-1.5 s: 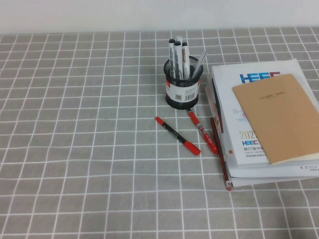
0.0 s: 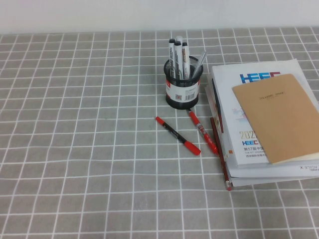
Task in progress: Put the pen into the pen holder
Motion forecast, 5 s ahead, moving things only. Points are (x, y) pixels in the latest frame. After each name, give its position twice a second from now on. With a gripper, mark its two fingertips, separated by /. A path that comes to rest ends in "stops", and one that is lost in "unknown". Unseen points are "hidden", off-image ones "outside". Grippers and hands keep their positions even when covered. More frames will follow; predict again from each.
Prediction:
black pen with red cap and end: (178, 136) (178, 136) (178, 136) (178, 136) (178, 136) (178, 136) (164, 120) (173, 58) (184, 15) (174, 64) (171, 73)
robot's right gripper: outside outside (279, 133)/(279, 133) (198, 116)/(198, 116) (176, 142)/(185, 134) (180, 144)/(187, 138) (167, 127)/(170, 126) (172, 68)/(175, 67) (178, 29)/(181, 29) (170, 52)/(185, 49) (198, 28)/(198, 27)

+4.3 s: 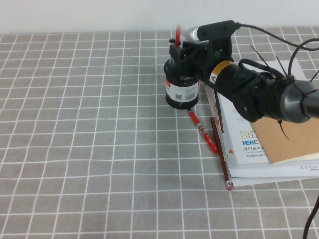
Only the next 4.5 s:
black pen with red cap and end: (176, 59) (171, 73) stops
robot's right gripper: (172, 49)/(182, 47) (180, 28)/(181, 28) (239, 43)/(239, 43) (294, 115)/(294, 115) outside outside outside outside stops

